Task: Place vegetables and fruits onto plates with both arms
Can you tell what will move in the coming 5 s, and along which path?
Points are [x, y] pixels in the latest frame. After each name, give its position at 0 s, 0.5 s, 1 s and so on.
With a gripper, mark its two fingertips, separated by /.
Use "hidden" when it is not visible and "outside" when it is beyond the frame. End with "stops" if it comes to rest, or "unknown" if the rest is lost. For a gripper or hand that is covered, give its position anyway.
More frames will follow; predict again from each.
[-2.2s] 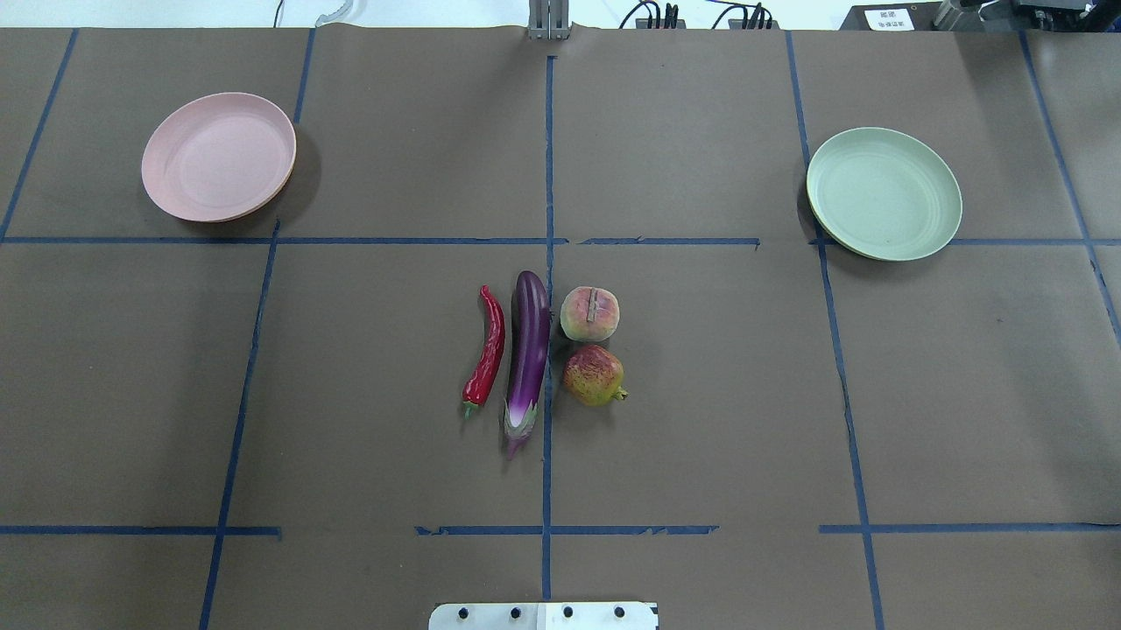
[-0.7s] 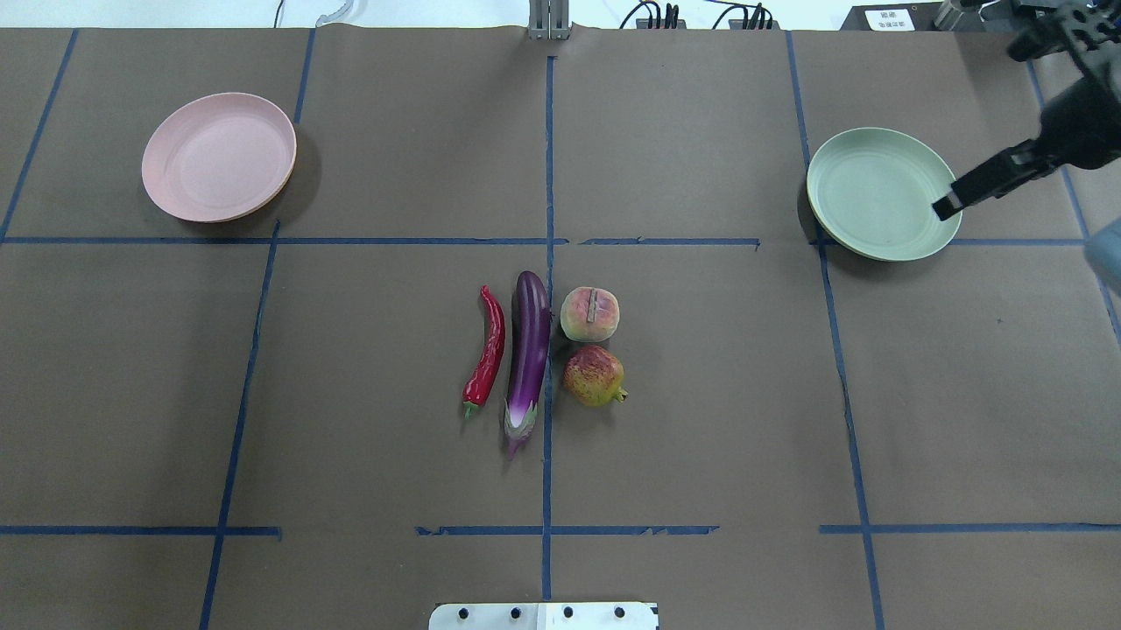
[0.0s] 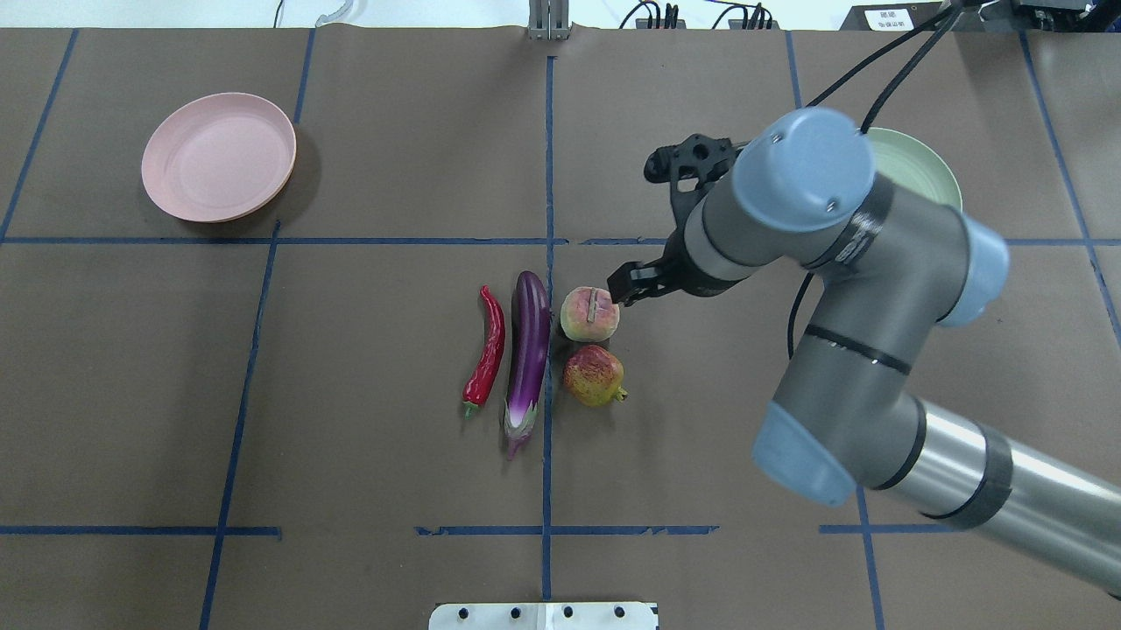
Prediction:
red-yellow pomegranate: [594, 374] [594, 374] [594, 374] [594, 374] [595, 364] [616, 326] [740, 215] [859, 160] [918, 181] [929, 201] [931, 212]
robot's right gripper: [630, 297]/[699, 284] [570, 343]/[638, 328] [565, 365]/[631, 348] [561, 374]/[625, 357] [563, 376]/[618, 361] [580, 326]/[640, 313] [709, 199]/[767, 180] [835, 154]/[883, 131] [893, 186]/[934, 166] [905, 200]/[948, 181] [883, 184]/[933, 162]

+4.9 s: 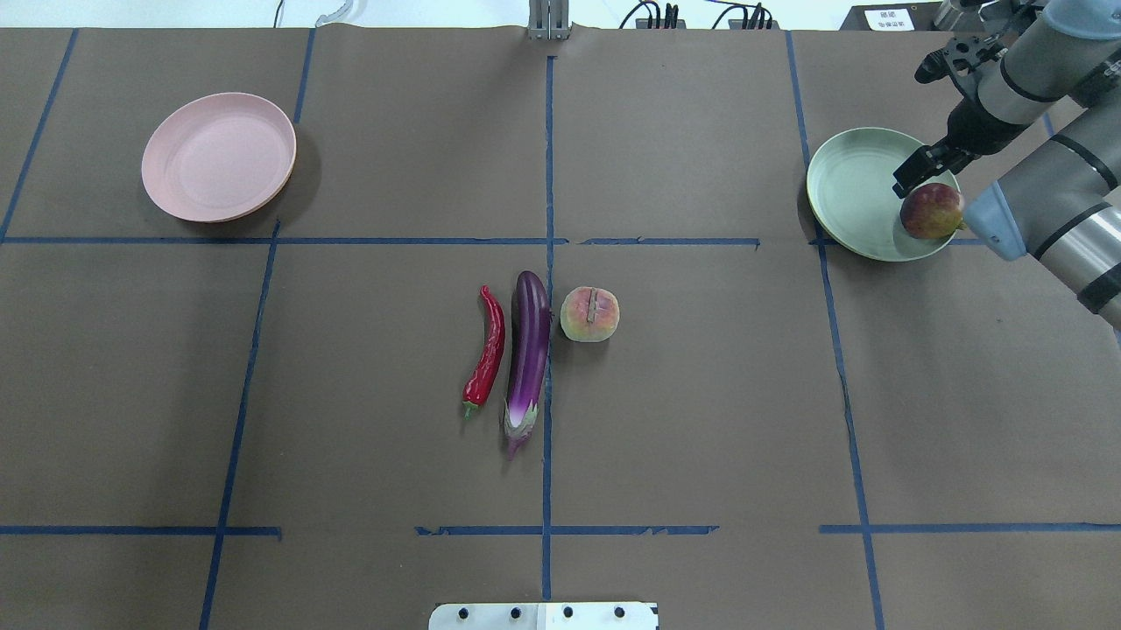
pale pink peach: [590, 313] [590, 313] [590, 313] [590, 313] [590, 313] hidden hidden [629, 239] [742, 190] [858, 176] [879, 202]
robot's right gripper: [895, 192]/[945, 170] [805, 174]/[856, 153] [657, 228]/[716, 215] [563, 294]/[629, 290] [557, 326]/[622, 320] [560, 332]/[617, 326] [558, 320]/[607, 315] [590, 259]/[639, 254] [742, 184]/[789, 170] [848, 193]/[891, 177] [855, 199]/[908, 179]

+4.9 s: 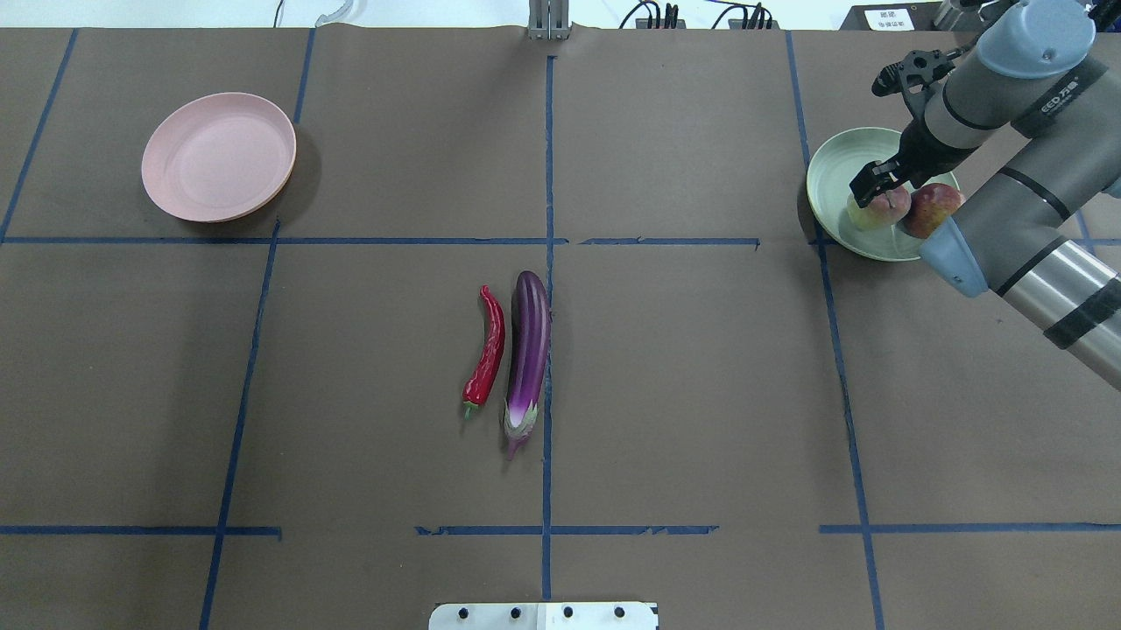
purple eggplant: [527, 357] [527, 357] [527, 357] [527, 357] [527, 357] [527, 357] [527, 357] [527, 357] [528, 357] [539, 360] [522, 327]
robot's left gripper: outside outside outside outside outside [38, 234]/[97, 251] [297, 299]/[362, 300] [464, 335]/[530, 329] [513, 352]/[576, 346] [529, 358]/[569, 354] [522, 329]/[543, 327]
robot's right gripper: [859, 202]/[906, 185] [869, 169]/[926, 153] [1014, 143]/[1073, 129] outside outside stops

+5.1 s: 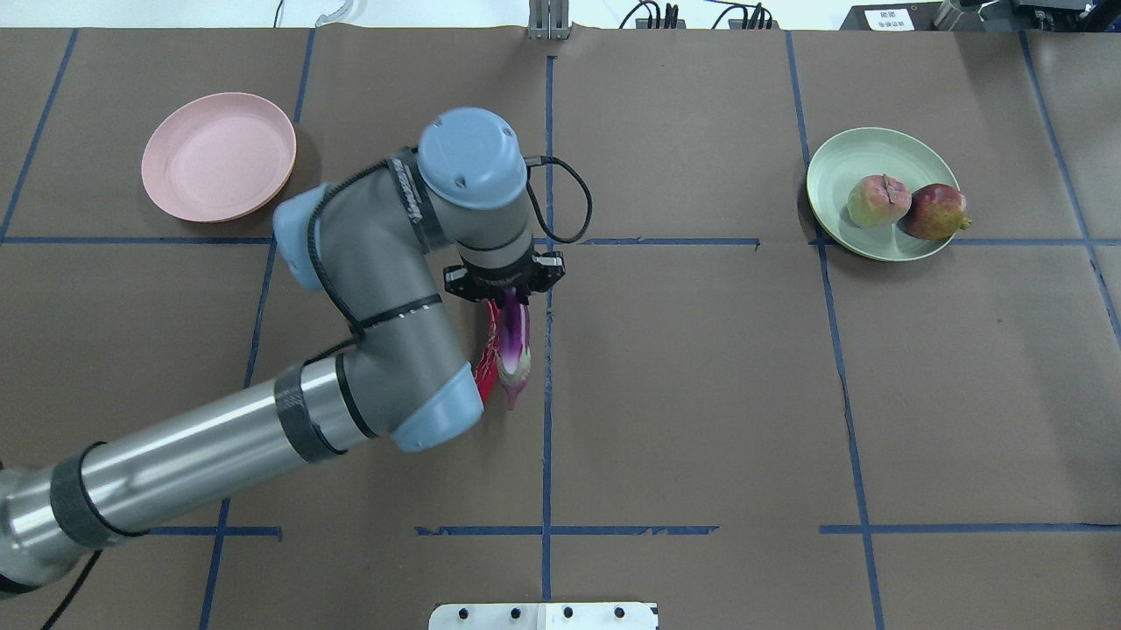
purple eggplant: [511, 310] [352, 194] [244, 145] [240, 152] stops
red chili pepper: [487, 350] [487, 350] [487, 350] [487, 350] [487, 350] [487, 350] [488, 350] [489, 350] [451, 313] [339, 208] [211, 140]
robot's left gripper: [500, 300]/[521, 297] [354, 190]/[375, 189] [241, 145]/[261, 146] [220, 149]/[257, 152] [245, 140]/[308, 138] [378, 244]/[441, 236] [448, 340]/[512, 339] [468, 380]/[520, 381] [478, 360]/[497, 361] [361, 247]/[379, 244] [199, 162]/[217, 163]

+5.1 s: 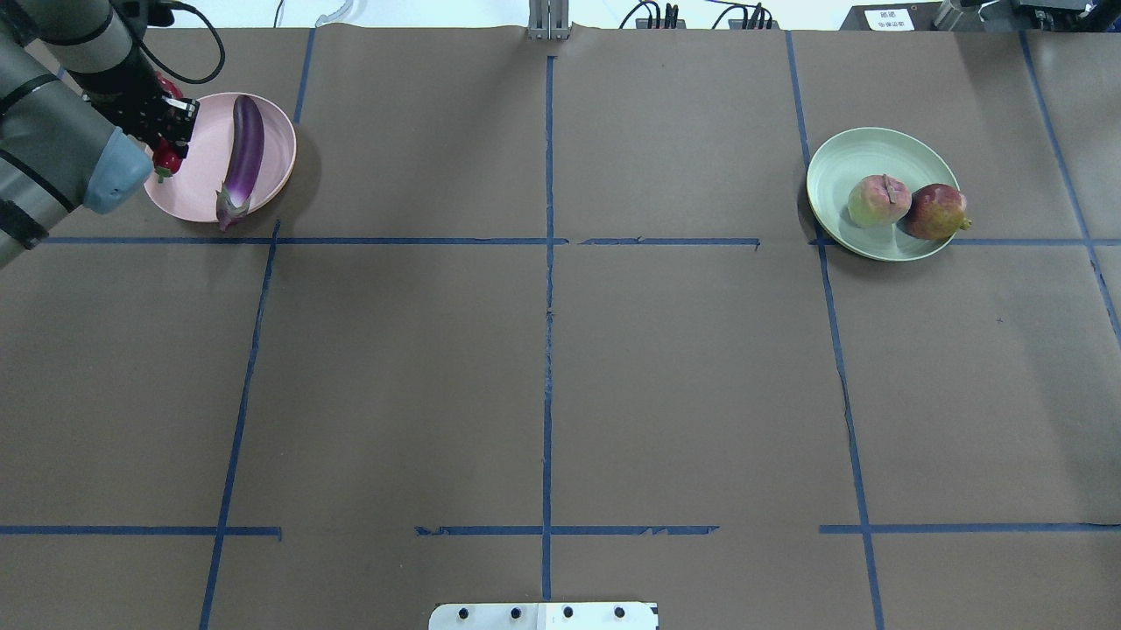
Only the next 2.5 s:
red chili pepper: [170, 128] [188, 149] [198, 154] stops
robot's left gripper: [171, 156]/[189, 158] [144, 150]/[198, 155] [62, 150]/[123, 160] outside outside outside

